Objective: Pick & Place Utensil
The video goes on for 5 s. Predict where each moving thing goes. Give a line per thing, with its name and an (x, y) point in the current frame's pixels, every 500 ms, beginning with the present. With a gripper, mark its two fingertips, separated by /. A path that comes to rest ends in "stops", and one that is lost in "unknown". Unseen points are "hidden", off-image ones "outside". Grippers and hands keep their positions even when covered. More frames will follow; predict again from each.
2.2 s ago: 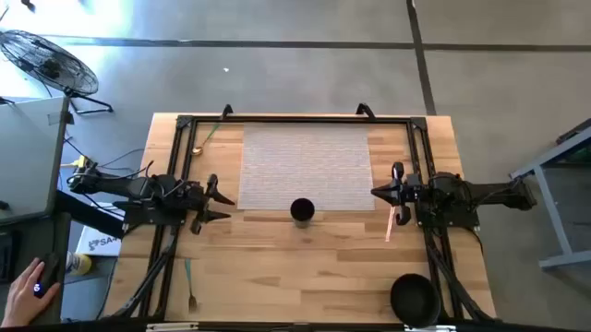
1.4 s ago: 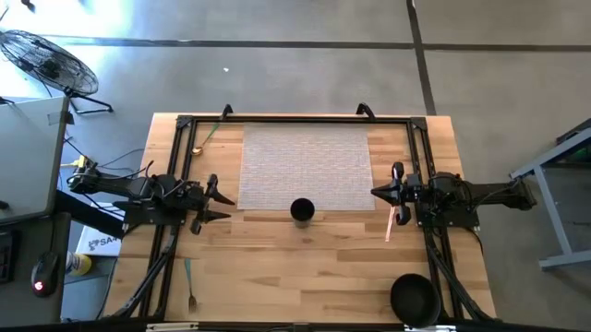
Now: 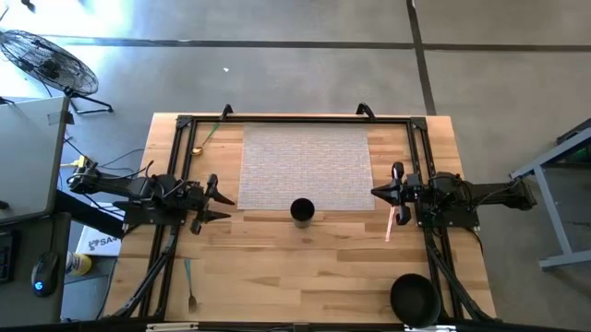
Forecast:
robot's right gripper: (371, 192)/(371, 191) (371, 192)/(371, 191) (374, 188)/(374, 187) (374, 189)/(374, 188) (358, 200)/(358, 199) (340, 205)/(340, 201) (324, 216)/(323, 210) (316, 223)/(316, 207) (314, 227)/(313, 204) (304, 228)/(302, 205) (294, 226)/(294, 202)

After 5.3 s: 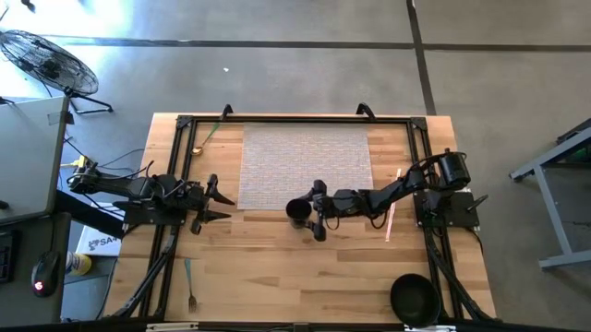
black cup: (298, 213) (331, 163) (354, 129) (360, 123) stops
robot's right gripper: (293, 222)/(294, 202) (310, 172)/(321, 157) (348, 124)/(365, 121) (351, 119)/(367, 118) (349, 117)/(368, 115) (346, 121)/(366, 117) (349, 126)/(369, 123) (344, 169)/(363, 161) (356, 224)/(377, 215) (372, 269)/(397, 263) (377, 289)/(402, 284)

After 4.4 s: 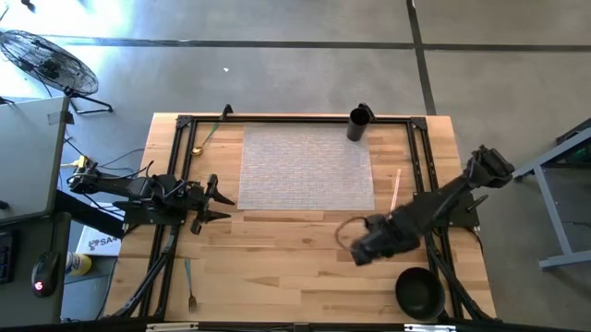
black bowl: (420, 293) (420, 293) (420, 293) (420, 293) (419, 291) (411, 283) (387, 252) (352, 203) (324, 171) (308, 154) (302, 157)
robot's right gripper: (367, 262)/(390, 255) (378, 288)/(403, 283) (383, 291)/(404, 287) (385, 294)/(398, 291) (389, 295)/(393, 294) (388, 292)/(388, 292) (367, 259)/(367, 259) (333, 214)/(333, 213) (311, 172)/(311, 172) (318, 171)/(317, 170) (314, 174)/(313, 171)

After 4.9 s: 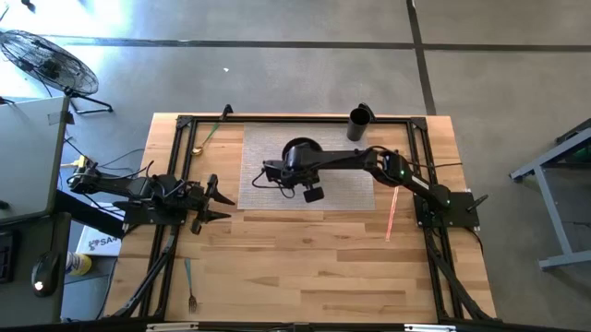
pink straw: (393, 205) (393, 205) (393, 205) (393, 205) (393, 205) (393, 205) (394, 205) (394, 204) (387, 192) (377, 148) (380, 107)
robot's right gripper: (314, 174)/(313, 172) (318, 176)/(317, 167) (353, 174)/(361, 166) (385, 189)/(396, 188) (389, 188)/(398, 189) (395, 191)/(403, 192) (392, 192)/(396, 192) (394, 190)/(395, 191) (389, 180)/(389, 180) (372, 133)/(372, 133) (390, 97)/(391, 97)

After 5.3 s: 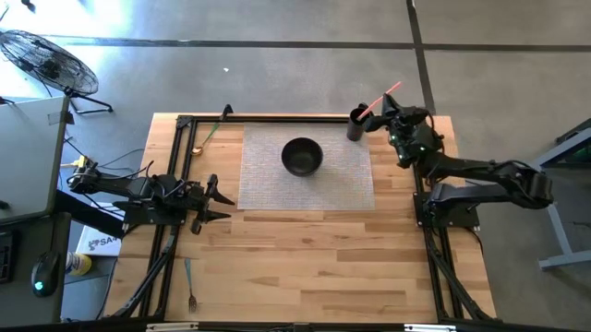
pink straw: (379, 101) (368, 105) (364, 111) hidden hidden (361, 121) stops
robot's left gripper: (235, 205)/(232, 216) (235, 205)/(232, 216) (235, 205)/(232, 216) (235, 205)/(232, 216) (235, 205)/(232, 216) (235, 205)/(232, 216) (235, 200)/(231, 211) (236, 174)/(239, 183) (229, 149)/(237, 155) (221, 143)/(230, 146) (209, 135)/(217, 140)
robot's right gripper: (384, 94)/(385, 94) (369, 99)/(370, 98) (364, 105)/(370, 103) (360, 104)/(369, 100) (342, 109)/(351, 102) (309, 162)/(314, 151) (285, 192)/(287, 181) (284, 192)/(286, 181) (283, 194)/(286, 183) (285, 204)/(287, 193) (286, 209)/(288, 197)

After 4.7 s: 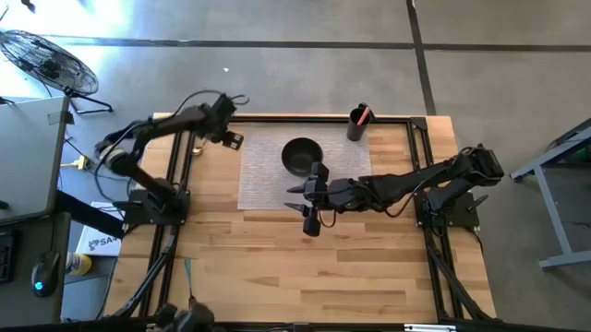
gold spoon with green handle: (206, 139) (206, 139) (206, 139) (206, 139) (209, 141) (214, 144) (219, 144) (227, 147) (240, 155) (264, 155) (291, 144)
robot's left gripper: (220, 137)/(228, 141) (206, 129)/(214, 133) (203, 136)/(210, 140) (204, 140)/(211, 144) (208, 142)/(210, 143) (217, 147)/(218, 147) (220, 146)/(221, 147) (226, 147)/(226, 147) (242, 155)/(242, 155) (260, 160)/(261, 160) (295, 144)/(295, 144)
robot's right gripper: (285, 204)/(287, 193) (288, 215)/(289, 203) (289, 219)/(291, 207) (291, 223)/(293, 211) (291, 217)/(293, 205) (291, 215)/(293, 204) (291, 215)/(293, 204) (291, 215)/(293, 204) (292, 221)/(294, 209) (303, 227)/(305, 215) (309, 226)/(312, 214)

